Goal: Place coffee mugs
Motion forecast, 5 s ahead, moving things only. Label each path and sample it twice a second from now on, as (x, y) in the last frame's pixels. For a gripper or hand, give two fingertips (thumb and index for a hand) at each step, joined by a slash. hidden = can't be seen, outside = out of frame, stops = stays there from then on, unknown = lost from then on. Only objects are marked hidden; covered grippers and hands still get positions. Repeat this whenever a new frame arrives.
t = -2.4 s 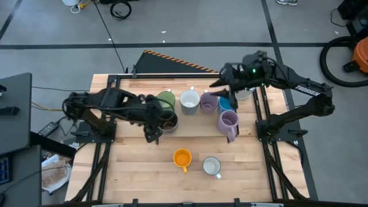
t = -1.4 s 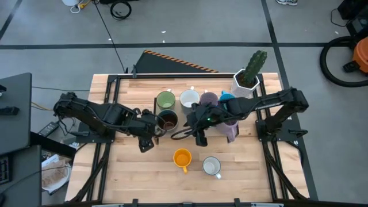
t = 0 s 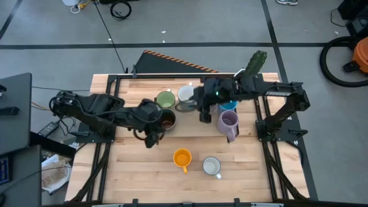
yellow mug: (182, 159) (182, 159) (182, 159) (182, 159) hidden hidden hidden hidden (193, 154) (192, 138) (190, 122)
robot's left gripper: (163, 126)/(165, 130) (167, 129)/(169, 134) (175, 152)/(176, 158) (185, 184)/(186, 190) (190, 172)/(192, 177) (187, 162)/(192, 167) (185, 161)/(189, 167) (186, 167)/(187, 168) (196, 161)/(196, 161) (200, 132)/(200, 133) (191, 123)/(191, 124)
robot's right gripper: (189, 107)/(189, 101) (190, 98)/(190, 92) (201, 91)/(202, 85) (218, 89)/(218, 83) (222, 93)/(222, 87) (222, 93)/(222, 87) (222, 94)/(222, 88) (222, 94)/(222, 88) (222, 93)/(222, 87) stops

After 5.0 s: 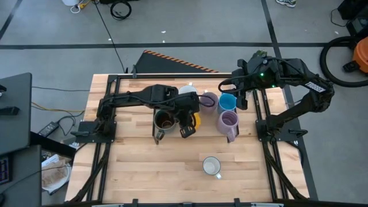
robot's left gripper: (191, 123)/(191, 124) (190, 126)/(191, 127) (190, 126)/(190, 127) (189, 127)/(189, 128) (191, 124)/(193, 128) (192, 122)/(193, 126) (184, 136)/(184, 141) (174, 135)/(173, 140) (166, 127)/(166, 132) (161, 124)/(161, 129) (156, 120)/(156, 125)
robot's right gripper: (222, 91)/(222, 85) (222, 91)/(222, 85) (222, 91)/(222, 85) (222, 91)/(222, 85) (222, 91)/(222, 85) (223, 108)/(222, 102) (218, 143)/(217, 137) (216, 172)/(215, 166) (210, 180)/(210, 171) (208, 177)/(209, 171) (206, 169)/(206, 169)

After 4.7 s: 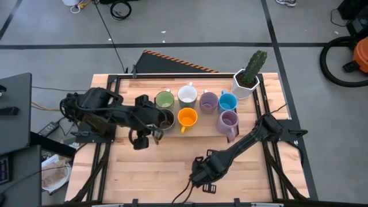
small white mug with dark rim: hidden hidden hidden (200, 137) (206, 130) (209, 127) (210, 123) (209, 119) stops
robot's right gripper: (208, 174)/(209, 172) (204, 160)/(204, 160) (201, 149)/(201, 148) (203, 141)/(203, 141) (213, 132)/(213, 132) (208, 129)/(209, 129) (204, 126)/(206, 122) (207, 128)/(208, 120) (220, 136)/(221, 128) stops

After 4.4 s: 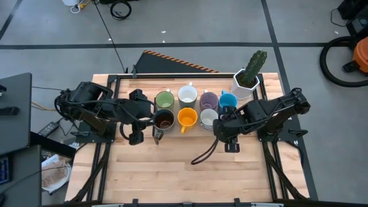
robot's left gripper: (155, 118)/(156, 123) (155, 118)/(156, 123) (156, 118)/(156, 123) (156, 118)/(156, 123) (156, 118)/(156, 123) (156, 118)/(156, 123) (156, 118)/(157, 123) (157, 120)/(158, 125) (163, 126)/(163, 132) (158, 120)/(158, 125) (146, 110)/(146, 114)
robot's right gripper: (221, 136)/(221, 128) (219, 136)/(219, 128) (220, 133)/(220, 126) (218, 132)/(218, 126) (211, 139)/(212, 132) (206, 133)/(207, 126) (200, 127)/(201, 121) (201, 123)/(203, 117) (222, 112)/(224, 106) (236, 110)/(235, 106) (246, 100)/(245, 98)

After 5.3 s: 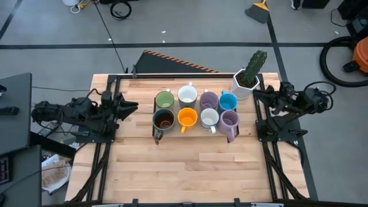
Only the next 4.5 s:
hand in blue glove on the right: outside outside outside (331, 4)/(333, 9) (312, 22)/(316, 28) (294, 50)/(297, 57) (304, 63)/(307, 70) (311, 65)/(313, 73) (325, 61)/(329, 68) (338, 58)/(343, 63)
bare hand on the left: outside outside outside outside outside (226, 6)/(221, 9) outside (279, 7)/(275, 10) outside outside
far-left bare hand: outside outside outside outside outside outside (2, 190)/(10, 192) (2, 197)/(9, 194) (2, 201)/(8, 196) (2, 202)/(8, 197)
robot's left gripper: (139, 105)/(138, 108) (141, 111)/(140, 113) (144, 113)/(144, 115) stops
robot's right gripper: (253, 93)/(252, 91) (246, 97)/(245, 96) (241, 102)/(241, 100) stops

